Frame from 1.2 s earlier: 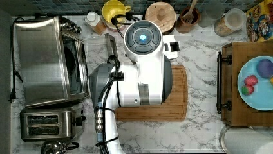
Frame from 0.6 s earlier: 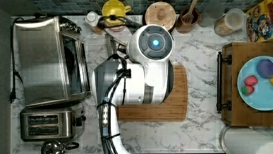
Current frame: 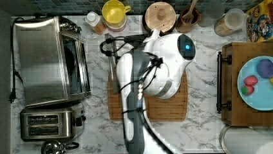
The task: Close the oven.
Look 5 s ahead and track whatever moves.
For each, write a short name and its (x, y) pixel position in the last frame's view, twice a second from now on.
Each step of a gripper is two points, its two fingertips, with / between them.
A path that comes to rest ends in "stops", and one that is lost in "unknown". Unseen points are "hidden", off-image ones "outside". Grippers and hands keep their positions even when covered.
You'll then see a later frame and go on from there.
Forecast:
glass toaster oven door: (101, 65) (101, 65) (101, 65) (101, 65) (101, 65) (101, 65) (101, 65) (100, 65) (98, 65) (92, 65) (87, 65)
gripper: (124, 59)/(120, 60) (132, 65)/(129, 65) (130, 61)/(127, 61) (128, 57)/(125, 57) (124, 62)/(121, 62) (122, 66)/(119, 66) (121, 67)/(118, 67) (120, 67)/(118, 67) (116, 66)/(113, 67) (105, 64)/(101, 65) (88, 55)/(84, 57)

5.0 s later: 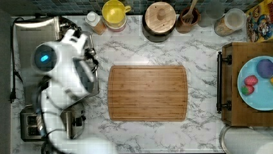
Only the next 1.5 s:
gripper: (88, 55)/(84, 57) (63, 66)/(59, 68) (65, 68)/(62, 69) (73, 62)/(69, 63)

